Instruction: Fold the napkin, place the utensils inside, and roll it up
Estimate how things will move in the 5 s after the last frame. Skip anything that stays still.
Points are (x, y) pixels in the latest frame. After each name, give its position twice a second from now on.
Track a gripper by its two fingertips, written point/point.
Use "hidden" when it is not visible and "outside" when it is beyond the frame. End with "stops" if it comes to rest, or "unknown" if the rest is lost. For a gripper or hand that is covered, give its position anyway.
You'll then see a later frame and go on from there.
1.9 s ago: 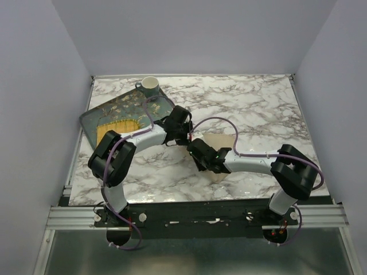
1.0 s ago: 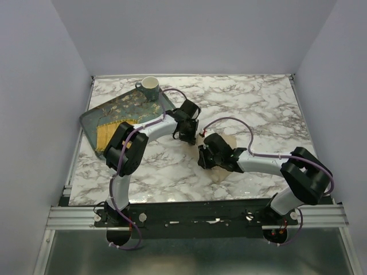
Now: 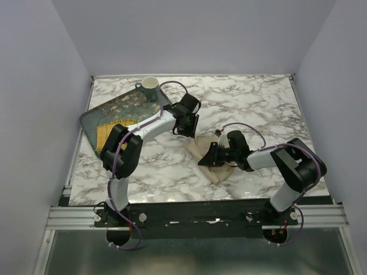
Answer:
beige cloth napkin: (214, 156) (214, 156) (215, 157) (215, 159) (215, 161) (214, 162) (212, 161) (211, 161) (207, 161) stops
robot's left gripper: (189, 136)/(194, 137) (181, 151)/(192, 149) (190, 157)/(200, 154) (201, 151)/(201, 151) (199, 152)/(199, 152) (197, 153)/(197, 153) (196, 153)/(196, 153) (193, 155)/(197, 153) (178, 150)/(195, 147) (188, 151)/(192, 150) (189, 151)/(192, 150)
robot's right gripper: (200, 165)/(202, 165) (200, 165)/(201, 165) (200, 164)/(202, 164) (199, 164)/(201, 164) (200, 170)/(210, 168) (194, 165)/(205, 161) (196, 164)/(201, 162) (197, 165)/(197, 165) stops

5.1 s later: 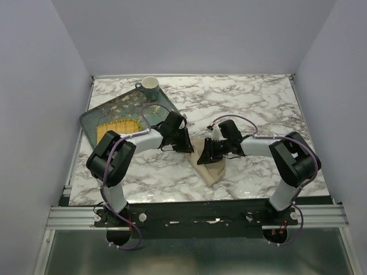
beige cloth napkin: (208, 160) (209, 160) (207, 158) (204, 156) (198, 155) (196, 155) (198, 155) (198, 155) (197, 155) (196, 155) (194, 153)
robot's left gripper: (190, 151)/(193, 150) (191, 150)/(193, 149) (191, 150)/(193, 149) (189, 149)/(193, 147) (172, 135)/(181, 132) (169, 146)/(181, 141) (177, 155)/(189, 150) (177, 154)/(186, 149) (179, 150)/(183, 148) stops
robot's right gripper: (198, 163)/(201, 163) (195, 163)/(206, 159) (195, 167)/(204, 160) (198, 164)/(200, 162) (190, 162)/(192, 161) (191, 162)/(192, 161) (192, 161)/(193, 161) (192, 161)/(195, 161) (194, 154)/(201, 152) (186, 162)/(196, 154) (186, 163)/(194, 155)

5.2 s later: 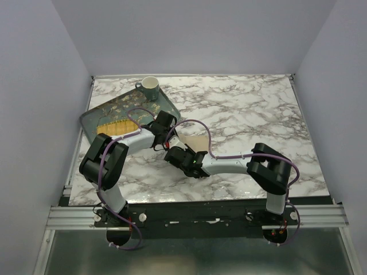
beige cloth napkin: (193, 152) (195, 151) (196, 149) (197, 153) (200, 160) (200, 161) (200, 160) (199, 158) (199, 157) stops
robot's left gripper: (180, 149)/(183, 147) (176, 149)/(185, 145) (168, 137)/(179, 132) (184, 142)/(190, 139) (191, 141)/(197, 139) (194, 142)/(198, 141) (193, 142)/(196, 140) (191, 141)/(194, 140) (191, 142)/(194, 140) (190, 138)/(195, 136) (182, 125)/(188, 123)
robot's right gripper: (189, 161)/(194, 156) (192, 158)/(194, 155) (190, 155)/(193, 153) (195, 154)/(196, 154) (197, 163)/(198, 164) (198, 162)/(200, 163) (191, 161)/(200, 158) (188, 165)/(198, 158) (193, 163)/(201, 156) (196, 161)/(200, 159) (197, 159)/(200, 158)

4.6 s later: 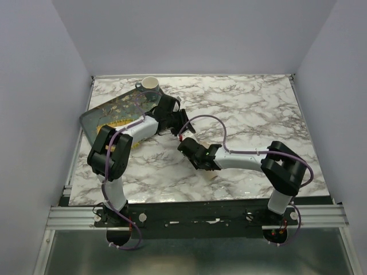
beige cloth napkin: (200, 156) (198, 153) (201, 152) (204, 153) (205, 152) (205, 152) (205, 151) (206, 150) (208, 148) (210, 148) (211, 148)
robot's left gripper: (189, 133)/(194, 131) (181, 128)/(186, 125) (186, 138)/(190, 137) (194, 146)/(199, 145) (194, 147)/(198, 146) (194, 146)/(198, 145) (193, 146)/(197, 145) (188, 138)/(192, 137) (185, 130)/(189, 129) (193, 143)/(197, 142) (196, 145)/(199, 144)
robot's right gripper: (197, 161)/(200, 159) (196, 159)/(199, 158) (198, 156)/(199, 156) (200, 155)/(203, 156) (204, 154)/(211, 154) (197, 159)/(208, 153) (200, 158)/(209, 152) (205, 155)/(208, 153) (206, 153)/(209, 153) (209, 152)/(211, 152) (212, 151)/(215, 153)

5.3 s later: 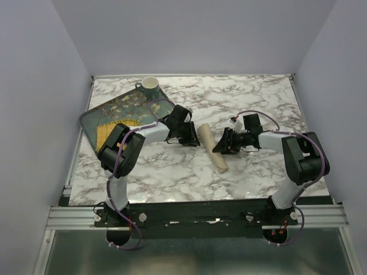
beige cloth napkin: (212, 148) (213, 148) (213, 148) (213, 148) (215, 146) (218, 146) stops
robot's left gripper: (197, 145)/(199, 144) (192, 143)/(195, 142) (186, 145)/(189, 144) (181, 144)/(184, 143) (182, 144)/(185, 143) (192, 142)/(194, 141) (202, 138)/(204, 137) (200, 141)/(202, 140) (191, 142)/(193, 141) (187, 144)/(189, 143) (185, 142)/(187, 142)
robot's right gripper: (213, 150)/(218, 152) (207, 141)/(218, 140) (202, 145)/(215, 139) (205, 146)/(216, 140) (209, 144)/(216, 141) (213, 142)/(218, 141) (210, 141)/(217, 141) (212, 142)/(224, 139) (212, 154)/(226, 148) (214, 154)/(226, 149) (218, 151)/(227, 149)

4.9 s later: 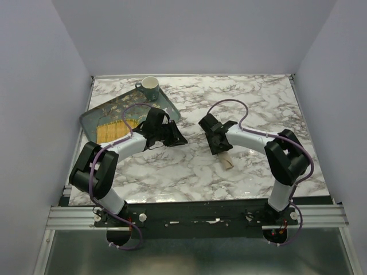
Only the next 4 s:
beige cloth napkin: (219, 146) (222, 140) (226, 129) (221, 117) (220, 109) (217, 103) stops
robot's left gripper: (185, 142)/(187, 142) (185, 143)/(187, 142) (187, 140)/(189, 139) (189, 139)/(191, 138) (189, 140)/(191, 139) (190, 139)/(192, 138) (190, 137)/(192, 136) (184, 130)/(190, 129) (167, 115)/(181, 118)
robot's right gripper: (217, 152)/(226, 149) (222, 146)/(229, 146) (224, 135)/(232, 136) (219, 123)/(226, 124) (217, 115)/(224, 115) (214, 106)/(223, 107) (213, 110)/(227, 110) (226, 117)/(243, 117) (256, 127)/(276, 127)

